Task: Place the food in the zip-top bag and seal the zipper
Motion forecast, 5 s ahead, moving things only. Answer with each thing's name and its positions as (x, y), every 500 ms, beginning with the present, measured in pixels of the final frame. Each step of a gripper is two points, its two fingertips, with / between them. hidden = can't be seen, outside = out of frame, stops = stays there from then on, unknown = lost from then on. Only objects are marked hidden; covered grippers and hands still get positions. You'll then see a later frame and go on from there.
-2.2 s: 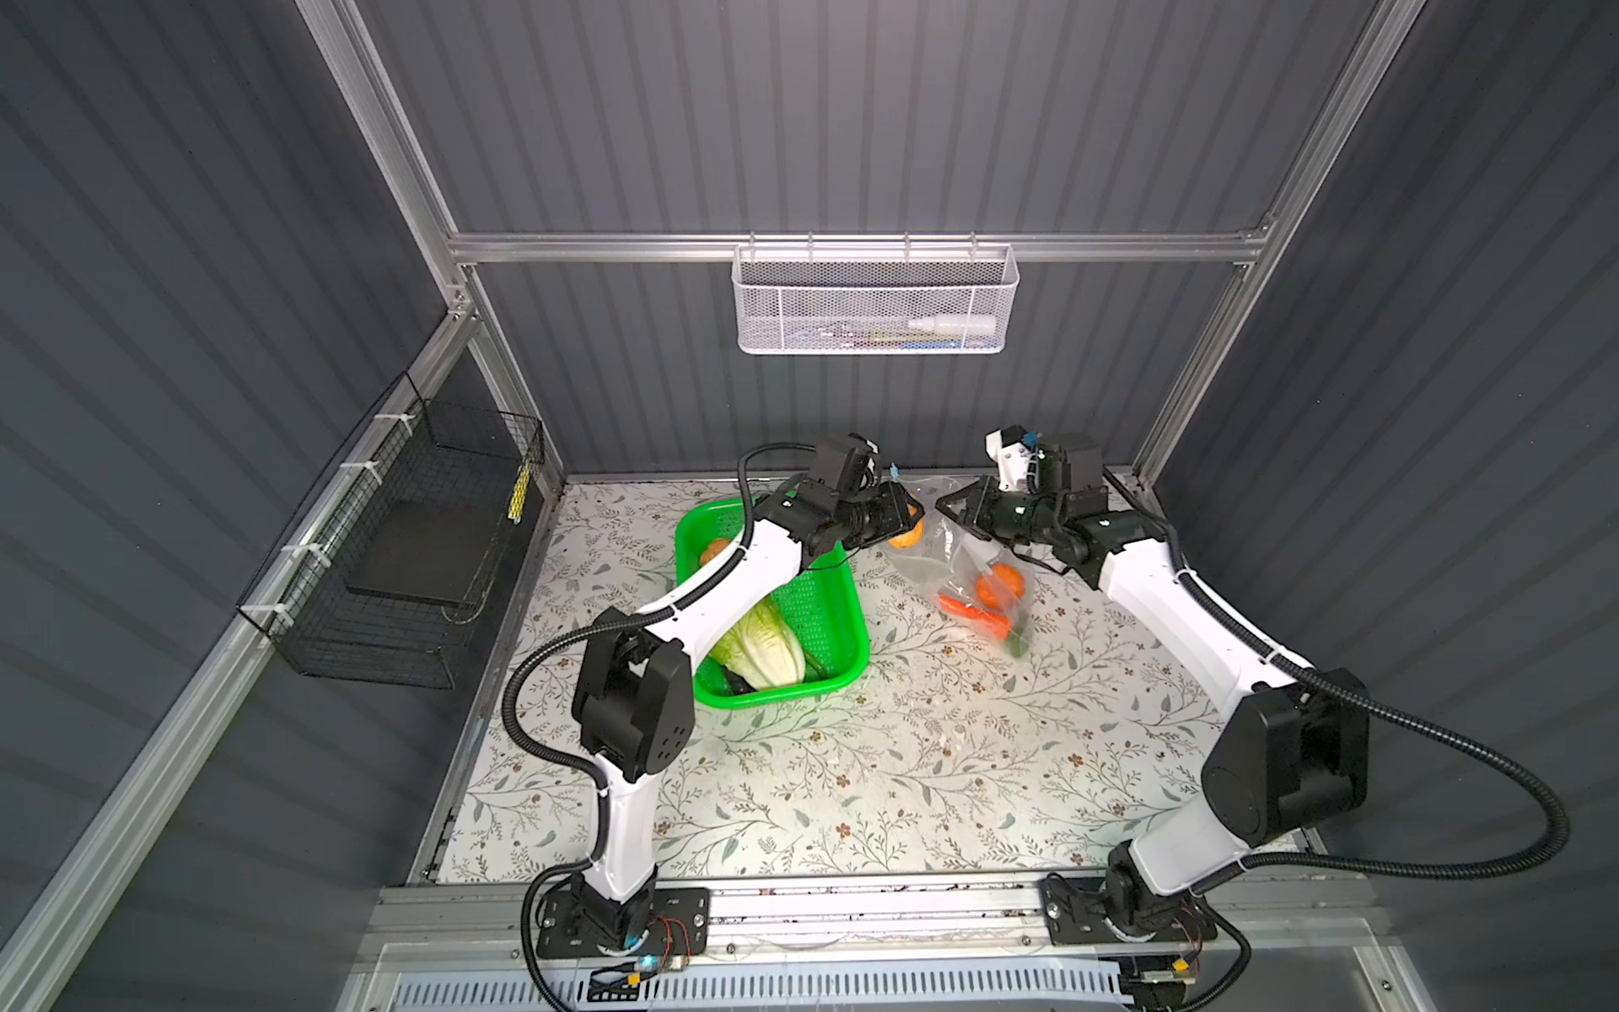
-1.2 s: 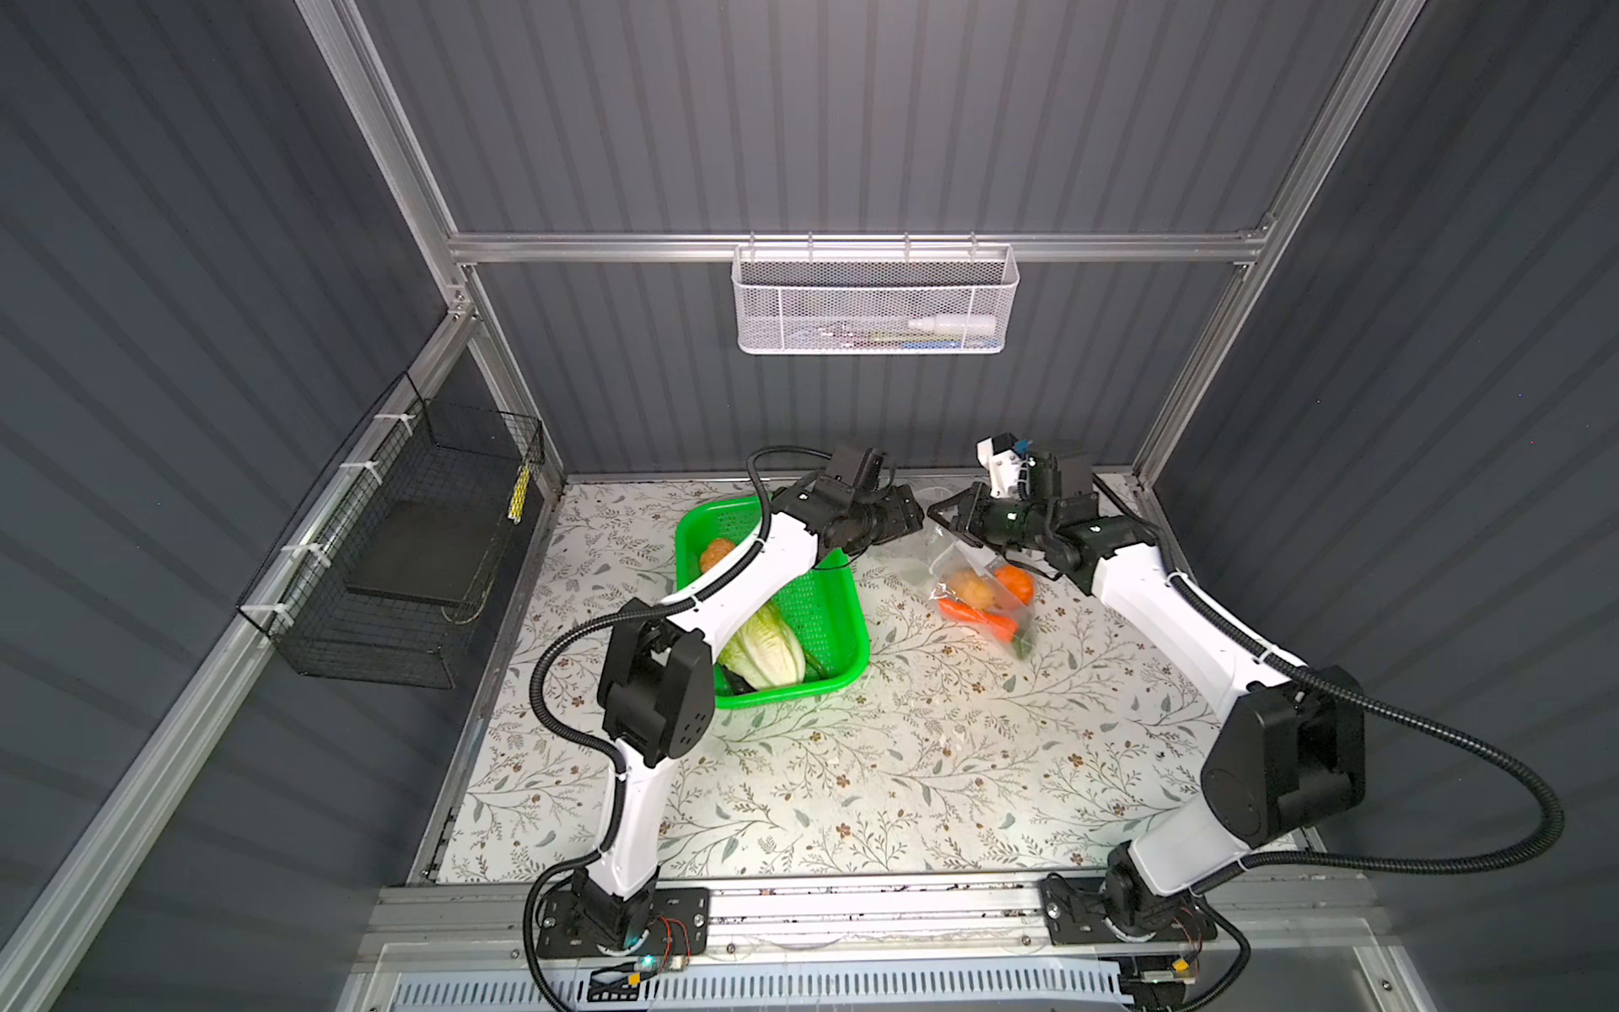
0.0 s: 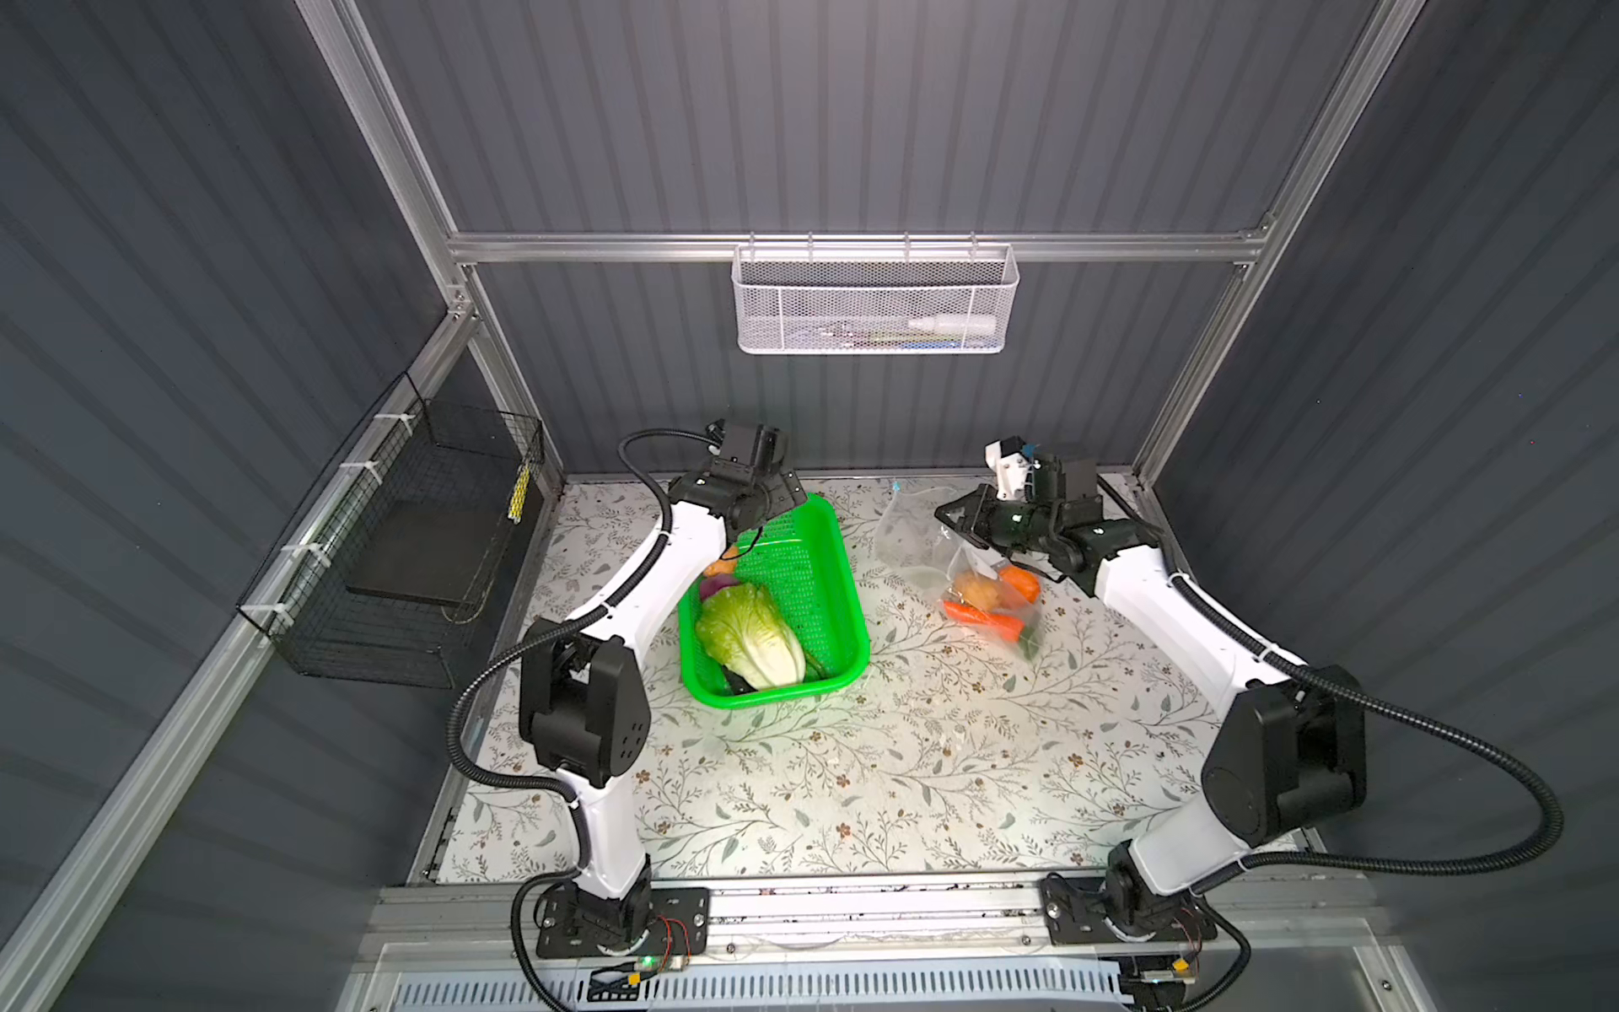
orange-brown onion: (718, 554) hidden hidden hidden hidden hidden (790, 550) (791, 551) (790, 552) (794, 516) (873, 504)
robot's left gripper: (743, 511)/(792, 486) (712, 555)/(760, 534) (701, 575)/(749, 556) (727, 557)/(772, 547) (732, 554)/(782, 547) (775, 573)/(825, 565) (759, 539)/(810, 526) (763, 558)/(808, 542) (774, 553)/(801, 544) (776, 522)/(804, 510) (854, 494)/(882, 479)

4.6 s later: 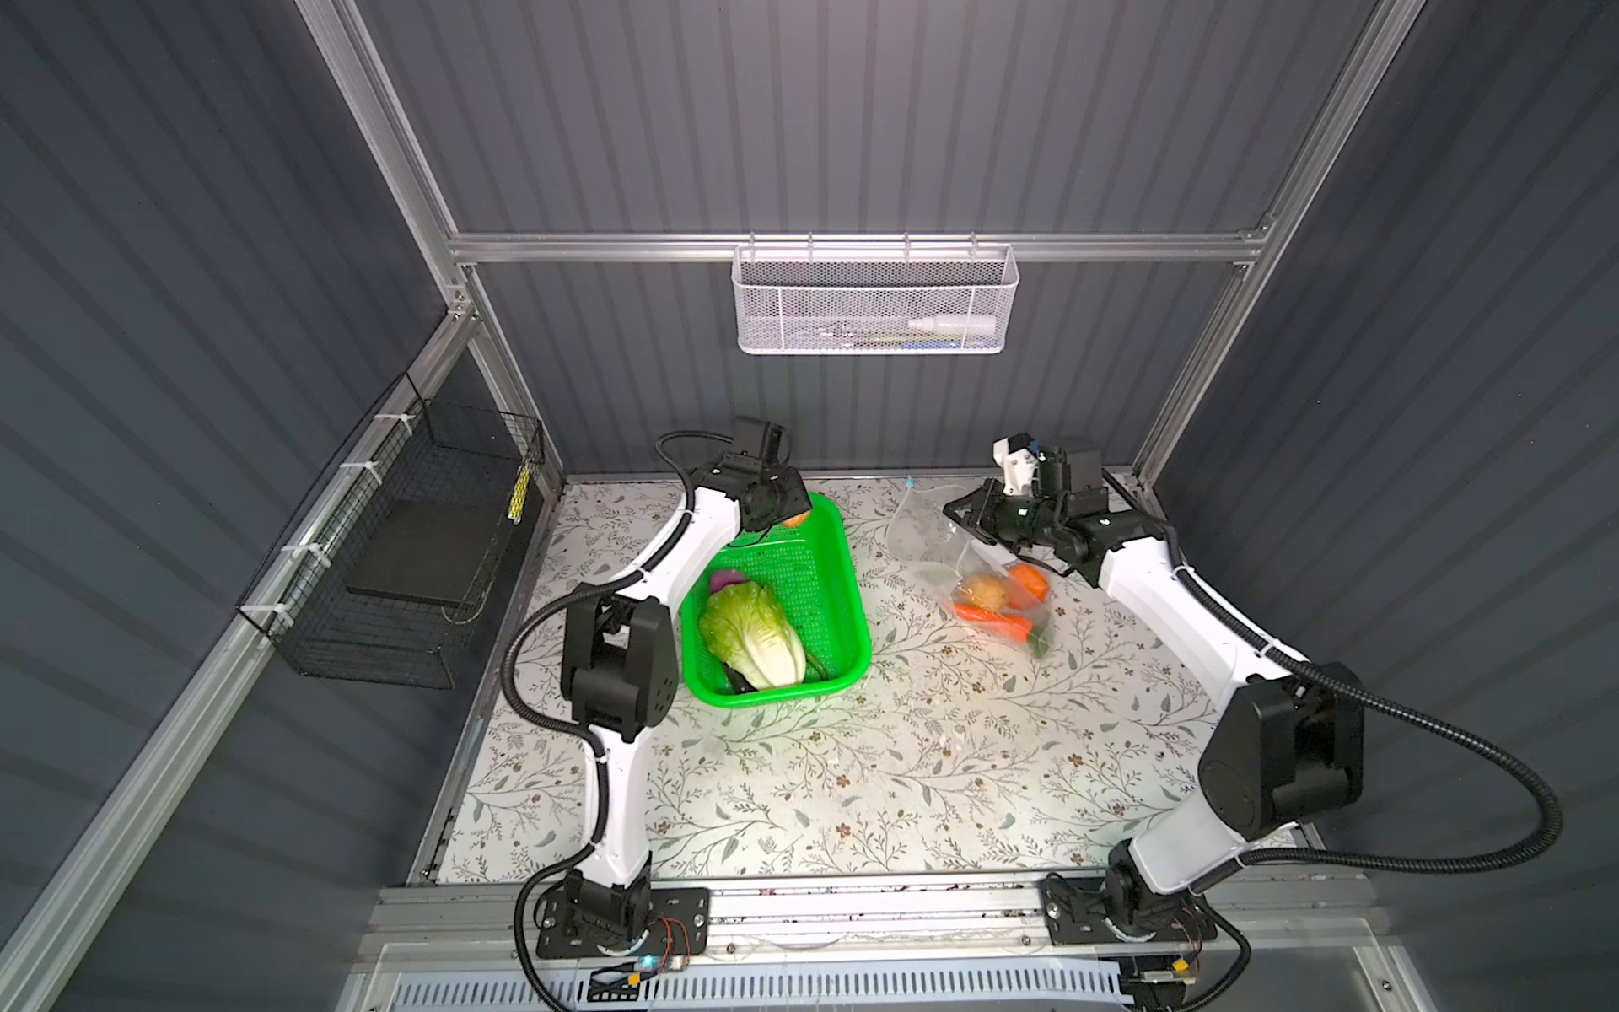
orange-brown onion: (794, 511) (885, 503) (918, 531) (898, 546) (923, 563) (949, 579) (937, 587) stops
napa cabbage: (751, 635) (751, 635) (751, 635) (751, 635) (751, 635) (751, 635) (751, 635) (753, 635) (772, 624) (792, 611) (786, 609)
robot's left gripper: (779, 510)/(808, 498) (867, 497)/(895, 483) (906, 527)/(934, 514) (881, 546)/(913, 537) (864, 548)/(921, 533) (872, 522)/(928, 499) (769, 535)/(827, 504) (714, 644)/(773, 610) (754, 628)/(808, 597) (798, 581)/(852, 558) (744, 572)/(803, 550)

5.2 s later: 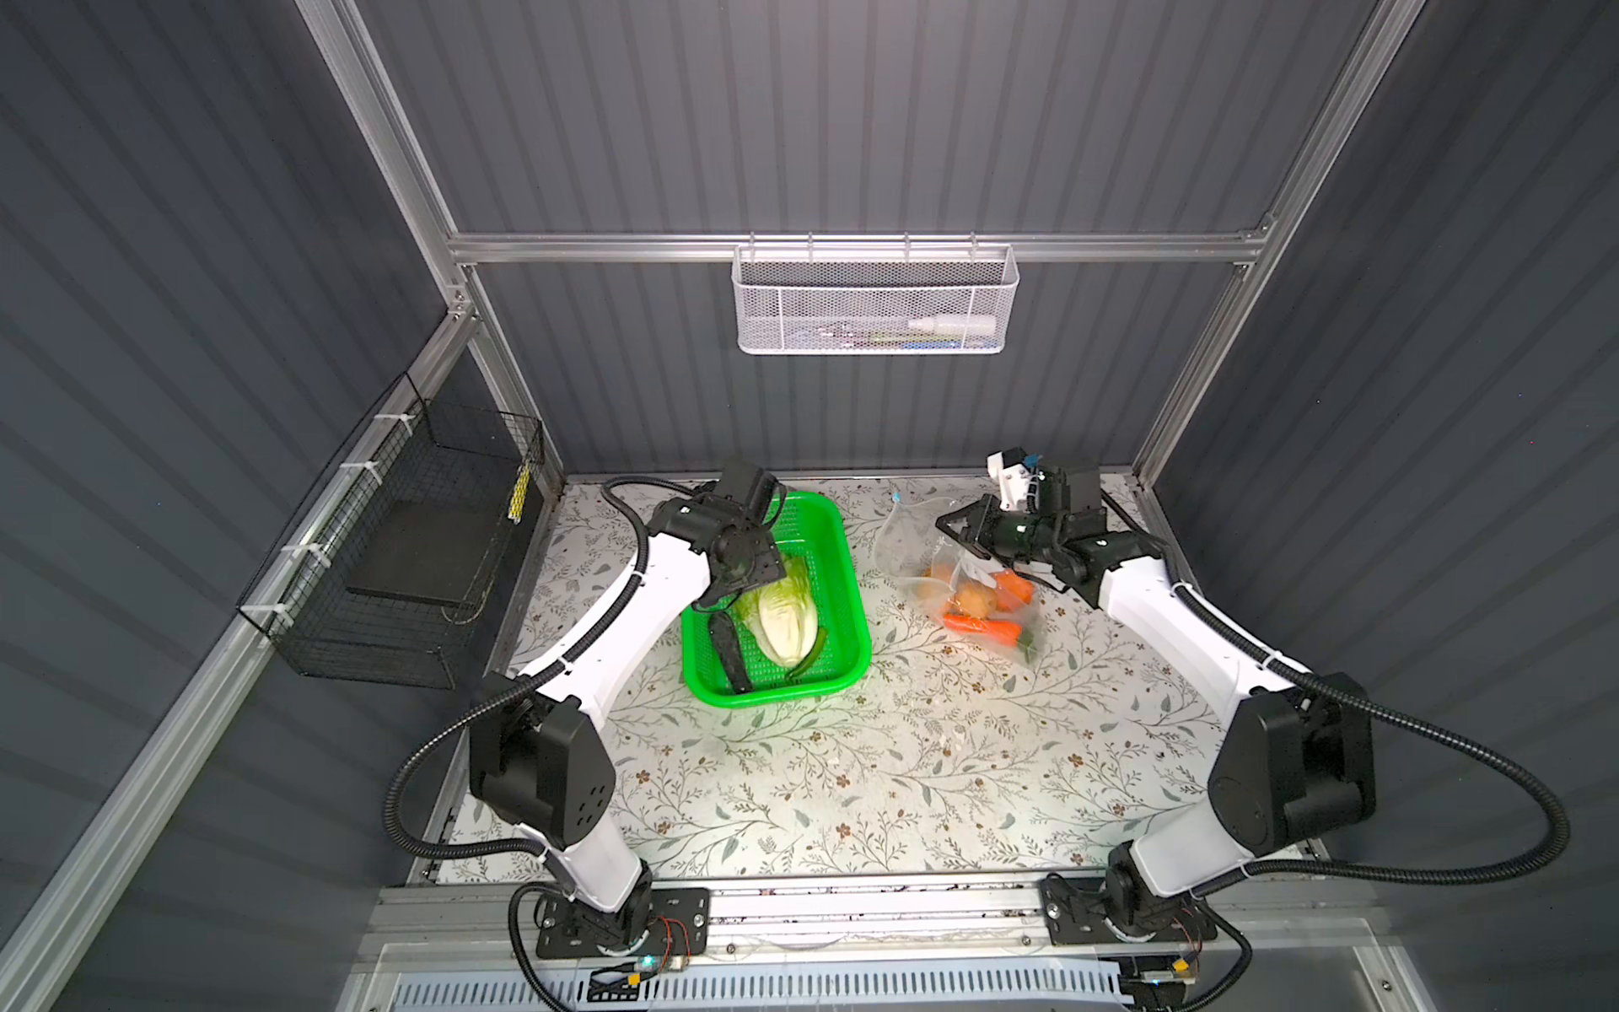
dark eggplant: (729, 655) (729, 655) (730, 650) (734, 638) (737, 625) (785, 570) (863, 486) (913, 498) (939, 524) (946, 529) (951, 531)
robot's left gripper: (723, 586)/(768, 569) (713, 655)/(744, 642) (719, 659)/(751, 647) (725, 667)/(748, 659) (719, 650)/(738, 643) (736, 560)/(755, 550) (844, 466)/(862, 457) (899, 483)/(918, 475) (932, 512)/(952, 508) (933, 517)/(960, 515) (917, 522)/(966, 520)

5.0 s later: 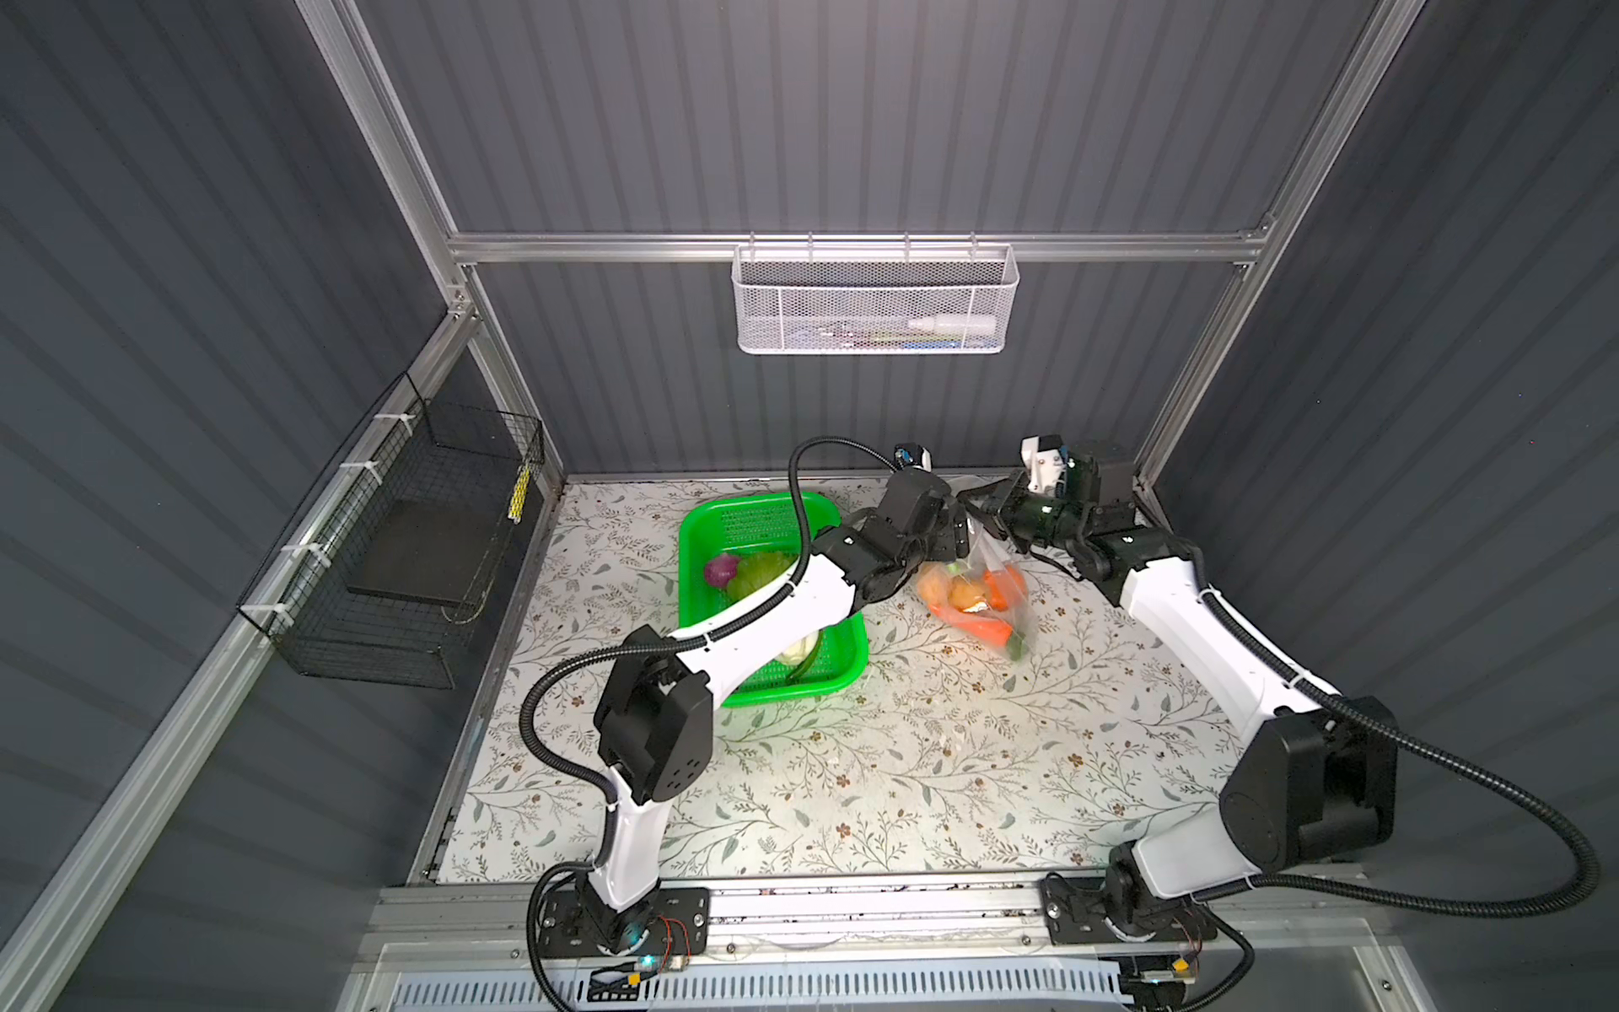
clear zip-top bag: (971, 579) (966, 579) (969, 577) (971, 572) (971, 572) (971, 572) (971, 560) (965, 555) (950, 554) (931, 549) (949, 563)
yellow potato: (966, 595) (961, 595) (966, 597) (974, 595) (974, 595) (976, 596) (978, 593) (967, 596) (944, 594) (918, 584) (952, 605)
orange-brown onion: (936, 584) (928, 584) (934, 587) (944, 589) (944, 589) (944, 591) (948, 587) (939, 575) (919, 572) (898, 577) (926, 594)
dark eggplant: (951, 531) (944, 529) (949, 529) (934, 521) (928, 516) (925, 520) (942, 536) (960, 566) (958, 586) (949, 597) (985, 612)
orange carrot: (979, 625) (971, 625) (979, 625) (989, 625) (989, 625) (989, 625) (981, 617) (961, 618) (940, 620) (921, 617) (953, 634)
round orange fruit: (1002, 589) (999, 587) (999, 589) (1007, 587) (1007, 587) (1007, 587) (1008, 582) (993, 588) (964, 586) (936, 572) (969, 600)
robot's left gripper: (917, 522)/(966, 520) (929, 520)/(951, 520) (913, 524)/(959, 526) (881, 490)/(932, 479) (867, 507)/(906, 497) (888, 540)/(911, 532) (912, 516)/(913, 516) (911, 480)/(912, 479) (907, 481)/(909, 480) (888, 504)/(889, 504) (802, 495)/(850, 471)
robot's right gripper: (960, 495)/(960, 495) (957, 498)/(957, 498) (969, 495)/(969, 495) (977, 498)/(977, 498) (977, 498)/(977, 498) (977, 498)/(977, 498) (982, 515)/(982, 515) (1004, 508)/(1004, 508) (985, 507)/(985, 507) stops

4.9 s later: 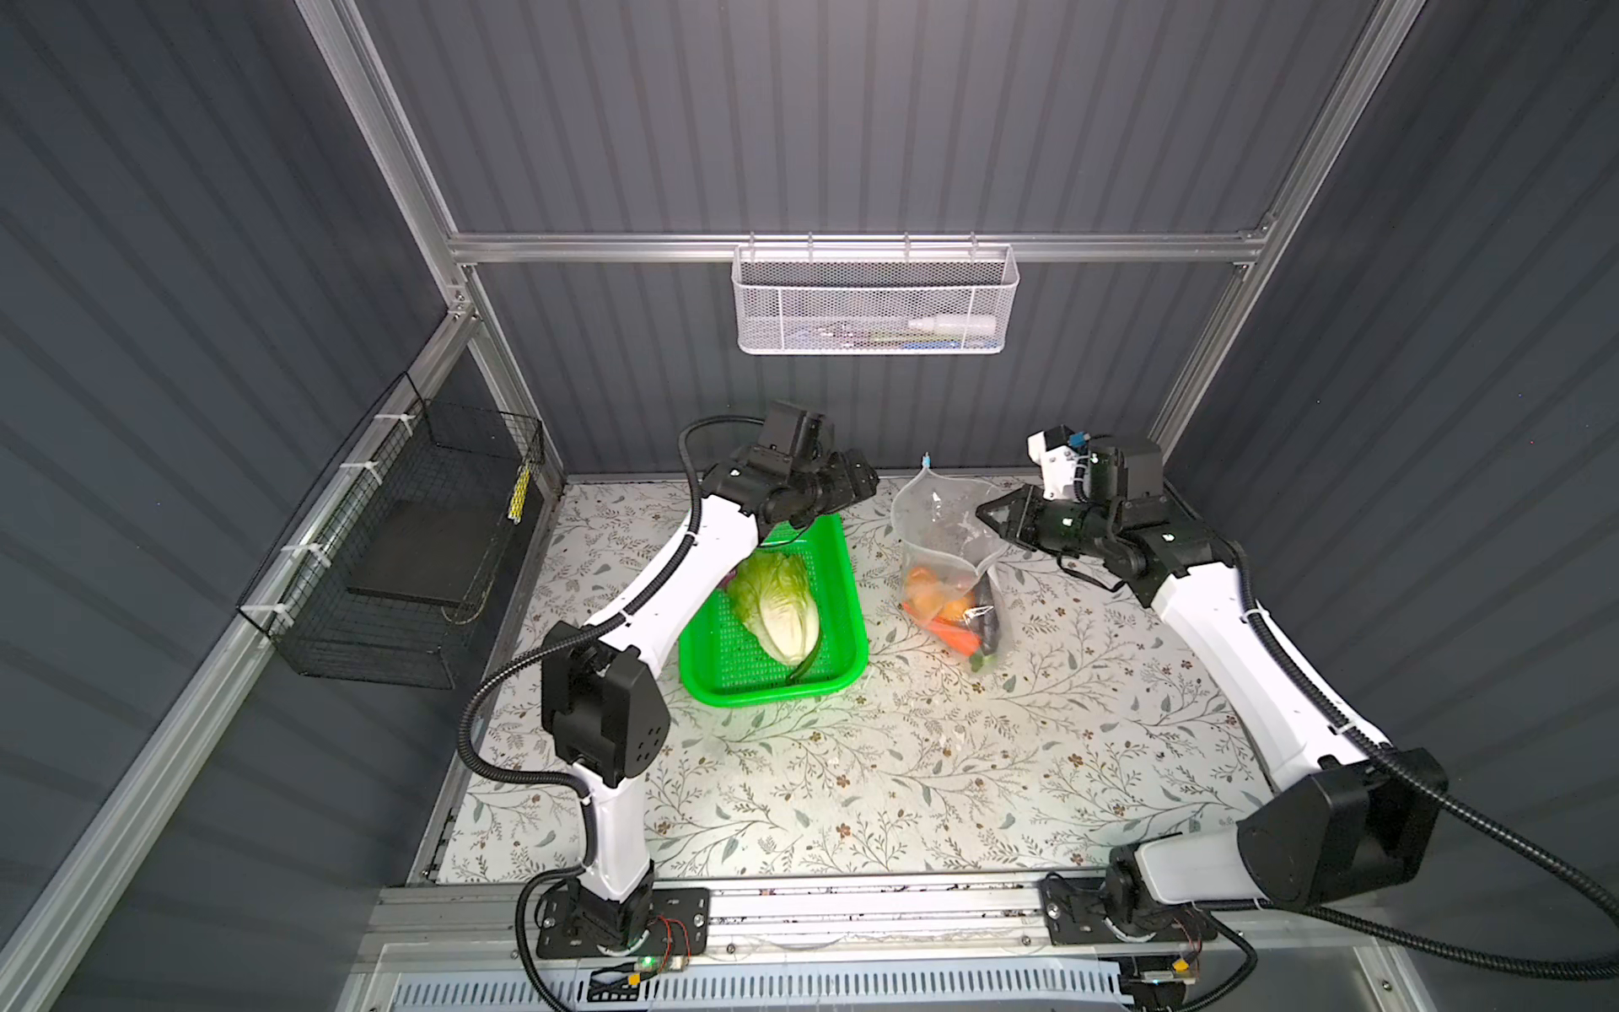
purple onion: (724, 572) (724, 572) (724, 572) (716, 579) (726, 579) (728, 579) (731, 570) (729, 538) (805, 489) (922, 509) (926, 530)
robot's left gripper: (826, 499)/(874, 477) (705, 505)/(749, 495) (696, 546)/(735, 550) (697, 568)/(739, 575) (705, 582)/(752, 589) (710, 577)/(756, 582) (715, 572)/(754, 576) (709, 538)/(751, 536) (774, 474)/(813, 458) (925, 493)/(962, 482) (911, 528)/(953, 520)

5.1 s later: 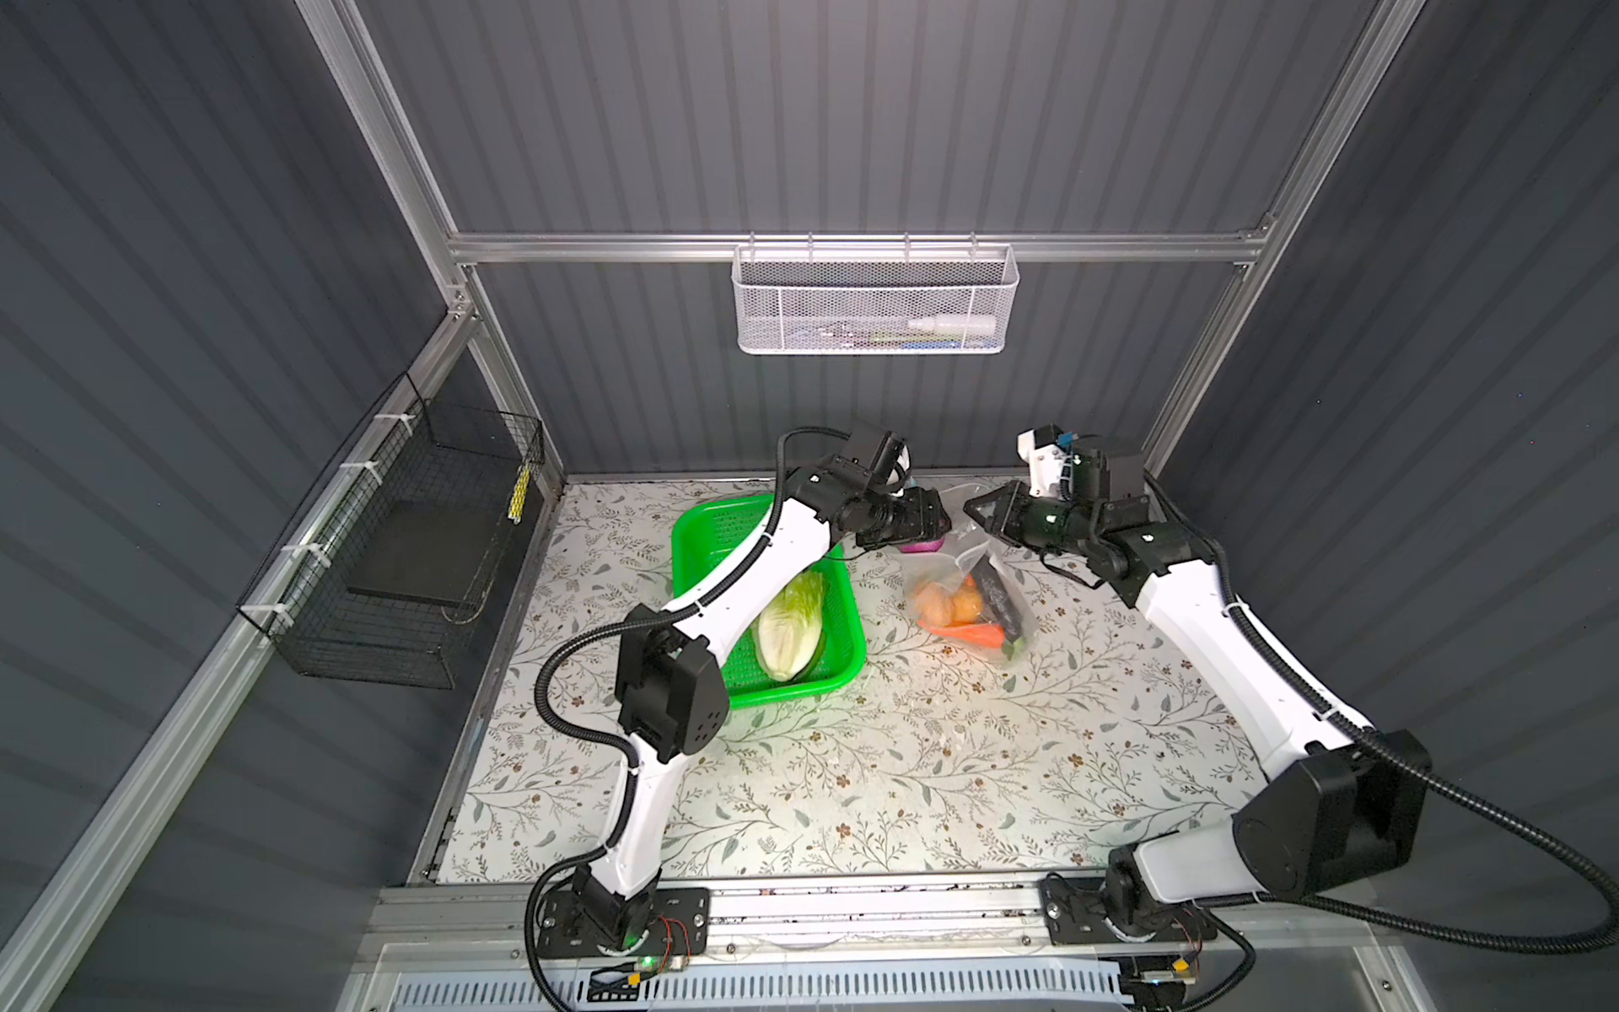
napa cabbage: (787, 622) (787, 622) (787, 622) (787, 622) (786, 622) (785, 622) (760, 614) (731, 605) stops
purple onion: (921, 534) (921, 570) (944, 579) (960, 576) stops
robot's left gripper: (906, 533)/(948, 525) (888, 554)/(944, 546) (896, 529)/(953, 514) (779, 511)/(840, 497) (744, 612)/(807, 610) (758, 627)/(817, 623) (739, 617)/(779, 616) (706, 588)/(766, 581) (780, 593)/(826, 597) (789, 657)/(834, 666) (800, 666)/(828, 673)

